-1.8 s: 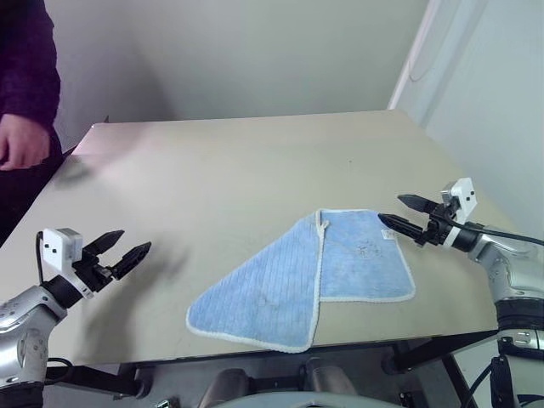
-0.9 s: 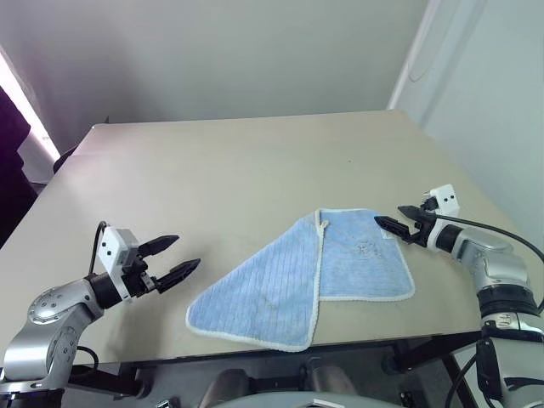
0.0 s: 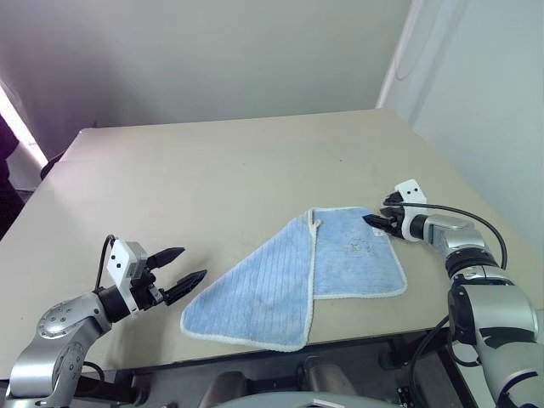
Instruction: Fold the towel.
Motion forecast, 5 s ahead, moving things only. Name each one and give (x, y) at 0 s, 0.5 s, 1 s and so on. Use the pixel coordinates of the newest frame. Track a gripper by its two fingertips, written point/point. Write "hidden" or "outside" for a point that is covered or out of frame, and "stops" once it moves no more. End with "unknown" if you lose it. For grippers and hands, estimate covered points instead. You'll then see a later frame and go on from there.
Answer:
light blue towel: (299, 276) (300, 276) (303, 277) (306, 279) (309, 277) (311, 271) (307, 262) (292, 220) (294, 141) (291, 221) (284, 263)
left gripper: (185, 248)/(207, 270) (218, 257)/(236, 286) (260, 274)/(268, 314) (291, 307)/(284, 353) (299, 308)/(291, 345) (287, 280)/(284, 296) (239, 226)/(240, 229) (200, 168)/(201, 171) (178, 107)/(181, 110) (177, 220)/(178, 223) (166, 271)/(167, 274)
right gripper: (380, 211)/(362, 217) (375, 216)/(364, 220) (374, 223)/(370, 224) (383, 230)/(380, 231) (386, 232)/(384, 233) (385, 231)/(382, 232) (381, 218)/(378, 219) (382, 177)/(379, 178) (414, 114)/(411, 116) (402, 196)/(400, 197) (405, 259)/(403, 261)

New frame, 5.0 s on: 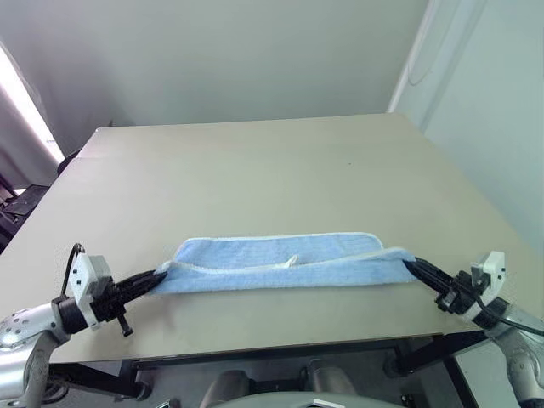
light blue towel: (284, 263) (284, 267) (283, 266) (282, 266) (282, 266) (278, 266) (266, 267) (253, 269) (262, 267) (269, 264) (258, 265)
left gripper: (166, 271)/(167, 274) (167, 261)/(169, 263) (155, 250)/(172, 261) (139, 235)/(166, 249) (146, 224)/(169, 239) (188, 237)/(205, 261) (218, 247)/(231, 277) (224, 246)/(236, 277) (223, 246)/(236, 277) (217, 244)/(230, 274) (210, 242)/(225, 272)
right gripper: (405, 259)/(403, 261) (403, 244)/(400, 246) (394, 243)/(387, 247) (394, 235)/(380, 241) (408, 246)/(397, 245) (406, 267)/(399, 260) (384, 270)/(376, 259) (354, 268)/(345, 252) (367, 265)/(362, 259) (366, 252)/(363, 252) (322, 253)/(319, 256)

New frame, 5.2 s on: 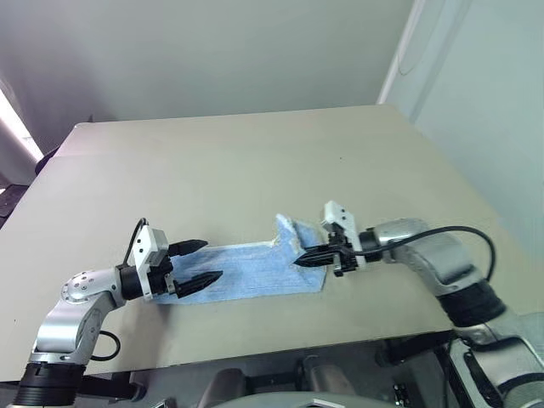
light blue towel: (249, 267) (240, 270) (238, 270) (233, 268) (230, 269) (224, 269) (229, 269) (220, 269) (196, 267) (215, 264) (227, 268)
left gripper: (208, 242)/(224, 272) (203, 239)/(219, 268) (202, 239)/(219, 267) (180, 237)/(199, 260) (162, 252)/(183, 269) (147, 265)/(170, 273) (159, 274)/(173, 279) (158, 274)/(161, 274) (142, 257)/(145, 258) (196, 242)/(198, 244) (235, 252)/(239, 256)
right gripper: (297, 259)/(293, 263) (278, 272)/(273, 283) (258, 271)/(256, 293) (270, 227)/(264, 251) (258, 249)/(255, 275) (256, 245)/(249, 269) (258, 242)/(249, 265) (265, 234)/(255, 255) (280, 228)/(269, 247) (292, 229)/(280, 247) (302, 233)/(289, 248)

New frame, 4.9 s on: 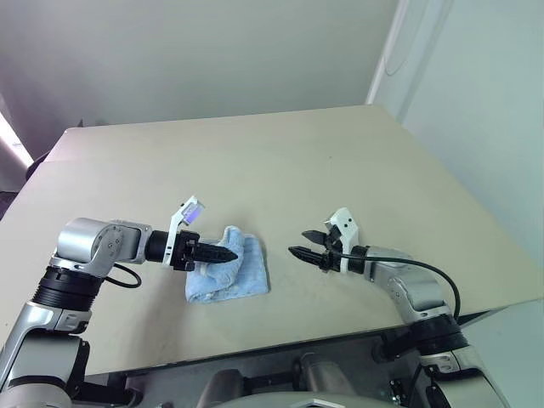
light blue towel: (227, 268) (225, 269) (227, 269) (231, 271) (230, 269) (229, 270) (223, 272) (216, 274) (211, 271) (289, 209) (337, 207)
left gripper: (235, 254)/(238, 257) (234, 243)/(242, 252) (234, 233)/(244, 256) (247, 247)/(258, 275) (244, 243)/(253, 271) (223, 248)/(232, 278) (220, 249)/(230, 280) (207, 243)/(218, 273) (194, 238)/(207, 267) (201, 243)/(213, 271) (206, 241)/(218, 268)
right gripper: (302, 233)/(288, 248) (305, 232)/(292, 247) (302, 218)/(289, 234) (302, 216)/(290, 232) (291, 241)/(278, 255) (264, 271)/(257, 267) (251, 273)/(244, 270) (238, 276)/(233, 275) (225, 269)/(223, 269) (300, 207)/(296, 205) (349, 220)/(346, 216)

